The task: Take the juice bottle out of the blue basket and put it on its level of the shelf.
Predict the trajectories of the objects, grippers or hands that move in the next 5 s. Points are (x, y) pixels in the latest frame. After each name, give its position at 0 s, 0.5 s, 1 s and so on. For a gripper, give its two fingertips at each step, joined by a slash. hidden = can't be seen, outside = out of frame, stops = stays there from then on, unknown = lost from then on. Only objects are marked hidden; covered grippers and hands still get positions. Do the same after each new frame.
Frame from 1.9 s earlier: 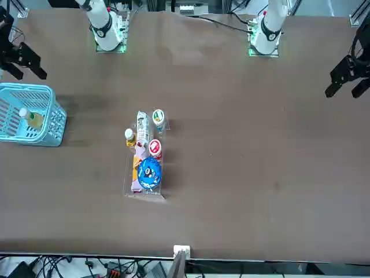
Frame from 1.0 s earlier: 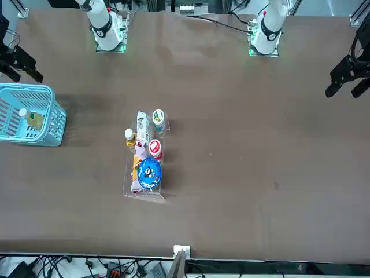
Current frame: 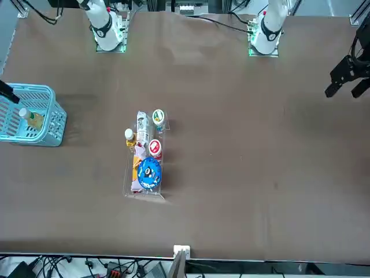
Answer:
left gripper: (18, 101)/(0, 100) (15, 105)/(0, 107) (17, 110)/(0, 110) (21, 113)/(3, 111) (24, 115)/(6, 113) (28, 116)/(11, 113) (31, 117)/(14, 114) (33, 118)/(16, 115) (34, 119)/(18, 116) (36, 119)/(21, 117) (36, 120)/(22, 117)

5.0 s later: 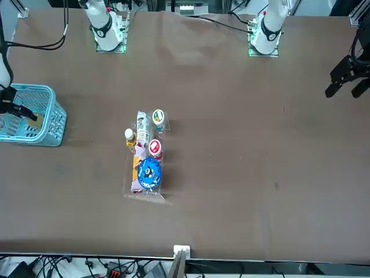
yellow juice bottle with white cap: (32, 119) (32, 119) (32, 119) (32, 119) (32, 118) (31, 118) (24, 112) (17, 108) (15, 110) (20, 114) (50, 130)
left gripper: (36, 120)/(22, 117) (36, 120)/(22, 117) (36, 120)/(24, 118) (36, 120)/(25, 118) (35, 119)/(24, 118) (34, 118)/(23, 119) (24, 111)/(13, 113) (15, 103)/(3, 108) (14, 103)/(1, 109) (20, 106)/(7, 116) (51, 121)/(40, 134)

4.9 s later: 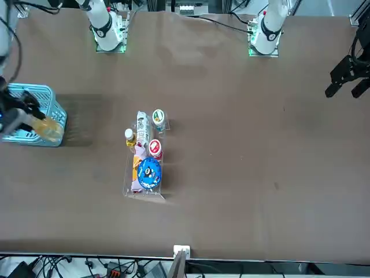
yellow juice bottle with white cap: (42, 126) (72, 143) (95, 153) (117, 165) (121, 167) (126, 168) (129, 170) (129, 170) (127, 171) stops
left gripper: (44, 117)/(31, 129) (74, 134)/(65, 149) (95, 143)/(91, 159) (117, 157)/(114, 173) (122, 159)/(119, 174) (127, 162)/(124, 175) (130, 163)/(127, 177) (131, 163)/(127, 178) (128, 159)/(123, 182) (114, 154)/(108, 178) (95, 142)/(84, 166)

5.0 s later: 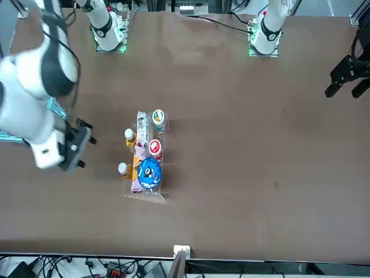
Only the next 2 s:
left gripper: (95, 142)/(84, 166) (75, 129)/(57, 146) (64, 114)/(42, 120) (56, 105)/(34, 109) (48, 95)/(25, 98)

